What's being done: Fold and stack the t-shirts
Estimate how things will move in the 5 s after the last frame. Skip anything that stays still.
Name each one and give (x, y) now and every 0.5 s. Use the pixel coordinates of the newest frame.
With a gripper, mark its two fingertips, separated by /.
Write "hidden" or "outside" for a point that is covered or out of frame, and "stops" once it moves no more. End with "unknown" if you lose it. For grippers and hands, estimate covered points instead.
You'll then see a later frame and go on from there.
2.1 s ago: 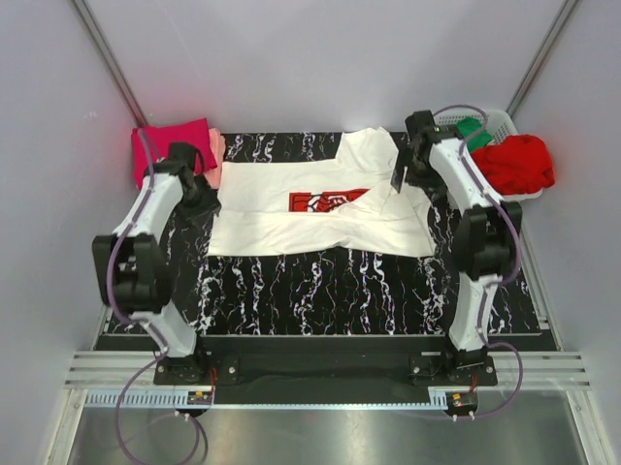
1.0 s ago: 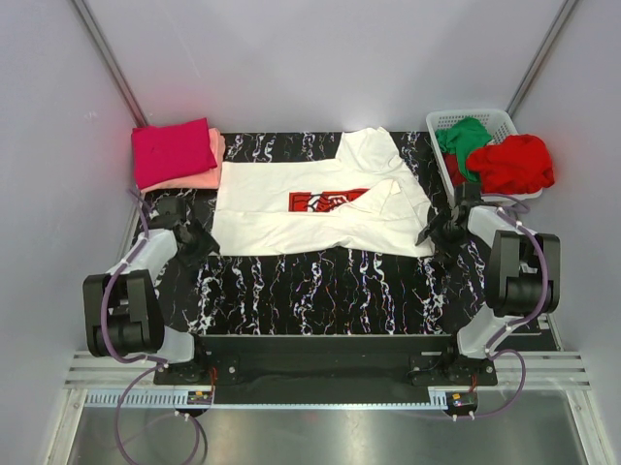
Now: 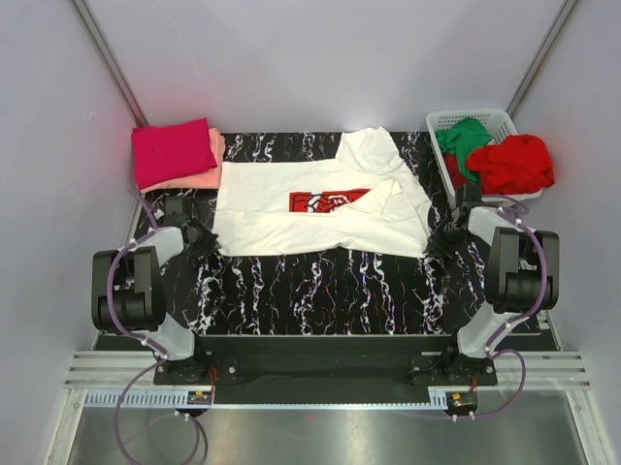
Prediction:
white t-shirt with red print: (328, 204) (333, 223) (335, 238) stops
robot's left gripper: (218, 247)/(218, 247) (207, 252)/(207, 251) (201, 281)/(215, 266) (180, 256)/(202, 245) (166, 254)/(188, 242) stops
robot's right gripper: (427, 253)/(427, 253) (447, 254)/(447, 254) (445, 266)/(462, 293) (416, 219)/(436, 238) (387, 228)/(398, 237) (387, 232)/(396, 239) (387, 237)/(396, 244) (388, 242)/(388, 242) (372, 209)/(372, 209) (351, 179)/(367, 186) (359, 136)/(378, 143)

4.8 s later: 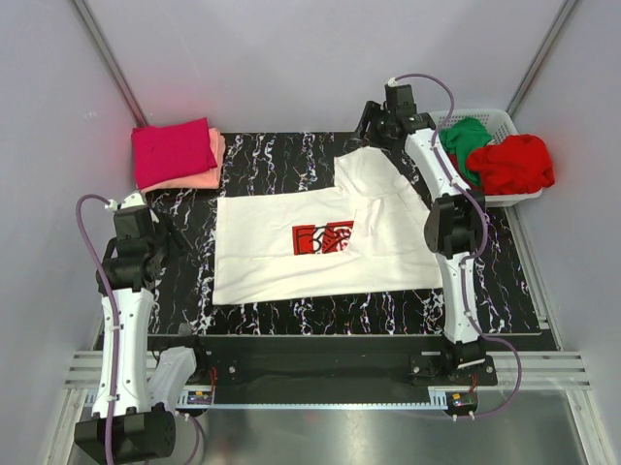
robot's left gripper: (164, 254)/(185, 242) (163, 254)/(184, 242) (162, 254)/(183, 242) (160, 254)/(181, 242) (160, 255)/(181, 242) (159, 256)/(180, 243) (159, 256)/(179, 243) (175, 249)/(190, 238) (202, 213)/(215, 206) (210, 207)/(223, 202) (214, 205)/(223, 202)
robot's right gripper: (353, 139)/(371, 145) (369, 138)/(387, 146) (372, 140)/(383, 148) (372, 145)/(376, 147) (369, 144)/(378, 150) (374, 154)/(374, 154) (375, 150)/(375, 150) (377, 135)/(377, 135) (387, 207)/(387, 207) (383, 225)/(383, 225) (384, 226)/(384, 226)

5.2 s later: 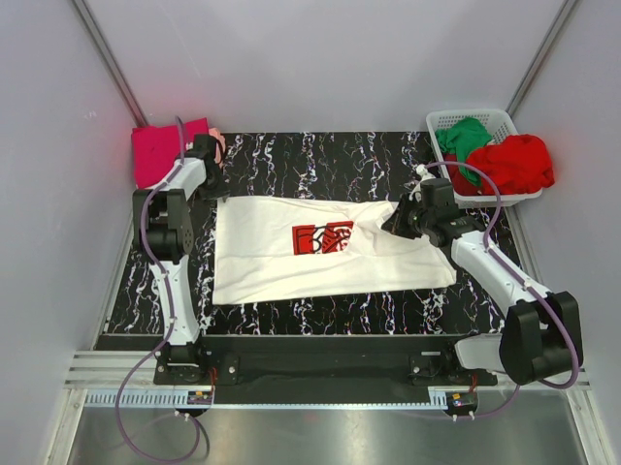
robot's left gripper: (214, 203)/(223, 200) (222, 198)/(223, 198) (224, 198)/(224, 198) (217, 200)/(217, 200) (215, 206)/(215, 206) (215, 213)/(215, 213) (205, 226)/(216, 223) (199, 217)/(214, 212) (256, 221)/(266, 220) (266, 261)/(273, 258) (303, 310)/(312, 308)
robot's right gripper: (383, 227)/(383, 227) (383, 228)/(383, 228) (392, 187)/(392, 187) (428, 187)/(428, 187) (436, 197)/(436, 197) (448, 213)/(448, 213) (446, 239)/(460, 251) (437, 235)/(452, 250) (395, 248)/(411, 258) (382, 205)/(396, 214) (336, 161)/(346, 171)

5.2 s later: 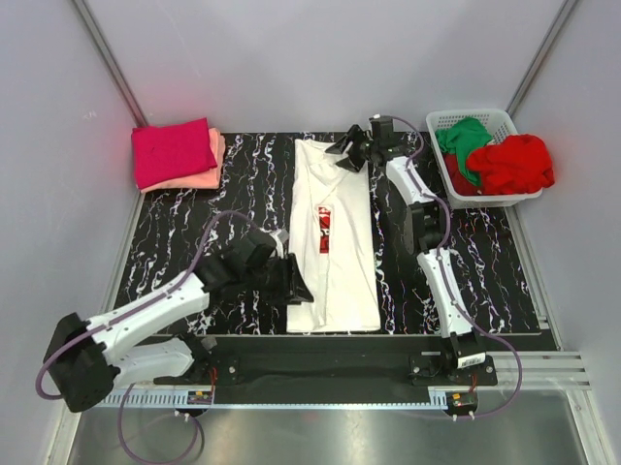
white t-shirt with red print: (334, 239) (332, 240) (333, 240) (334, 240) (334, 240) (334, 240) (334, 240) (334, 240) (333, 239) (331, 229) (329, 212)
robot's left gripper: (301, 302)/(313, 298) (292, 282)/(300, 282) (310, 284)/(313, 284) (305, 278)/(336, 283) (274, 290)/(303, 289) (270, 323)/(296, 320) (284, 329)/(309, 323) (292, 332)/(307, 327) (296, 332)/(297, 332) (295, 304)/(296, 303) (288, 254)/(289, 254)
robot's right gripper: (326, 153)/(336, 165) (330, 145)/(350, 157) (362, 231)/(384, 241) (374, 257)/(397, 267) (376, 284)/(400, 298) (378, 310)/(394, 319) (382, 324)/(391, 329) (383, 323)/(384, 324) (386, 321)/(386, 321) (384, 296)/(384, 296) (379, 237)/(379, 237)

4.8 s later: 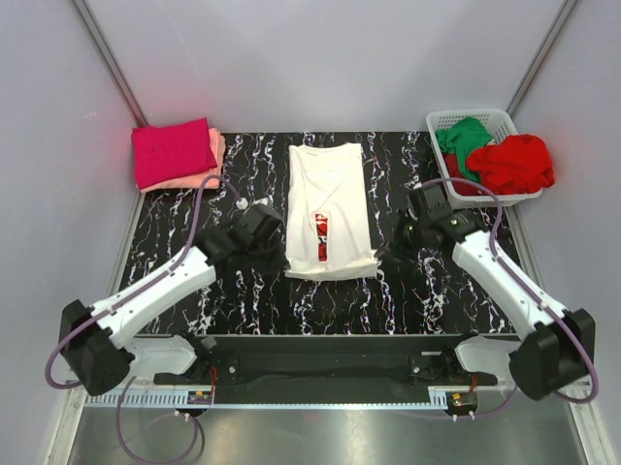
robot's left gripper: (287, 267)/(289, 266) (289, 230)/(290, 230) (290, 214)/(291, 214) (291, 217)/(292, 217) (291, 198)/(296, 197) (273, 203)/(289, 199) (277, 268)/(292, 262) (283, 266)/(298, 260) (289, 263)/(302, 257) (298, 259)/(298, 259) (297, 281)/(297, 281)
robot's right gripper: (377, 255)/(377, 255) (375, 216)/(375, 216) (373, 204)/(373, 204) (372, 204)/(372, 204) (361, 189)/(374, 197) (375, 195)/(392, 206) (376, 248)/(391, 257) (373, 249)/(384, 256) (372, 250)/(379, 254) (375, 252)/(375, 253) (379, 267)/(379, 267)

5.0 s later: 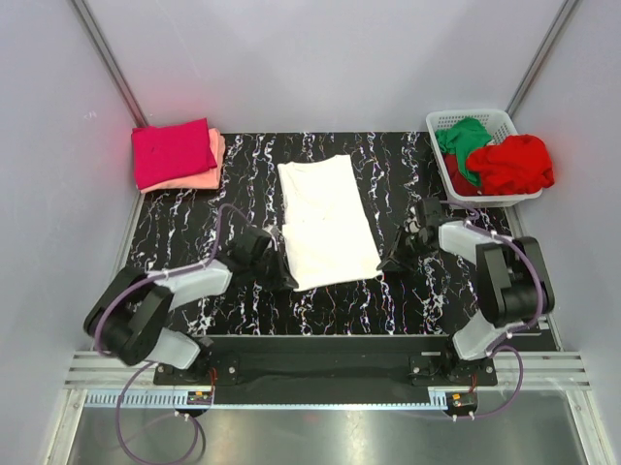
white t-shirt with red print: (326, 226) (325, 251) (331, 254) (331, 245) (334, 240) (336, 232) (337, 223) (331, 208) stops
robot's left gripper: (297, 284)/(297, 284) (291, 311)/(291, 311) (286, 294)/(286, 294) (287, 267)/(287, 267) (289, 242)/(289, 242) (290, 232)/(290, 232) (289, 209)/(289, 209) (273, 193)/(290, 180) (267, 219)/(287, 206) (286, 222)/(302, 208) (309, 206)/(309, 205)
robot's right gripper: (379, 268)/(379, 268) (377, 287)/(377, 287) (383, 277)/(383, 277) (386, 256)/(386, 256) (387, 228)/(387, 228) (383, 211)/(383, 211) (373, 181)/(373, 181) (348, 173)/(366, 187) (369, 197)/(391, 210) (346, 268)/(365, 275) (342, 263)/(359, 271)

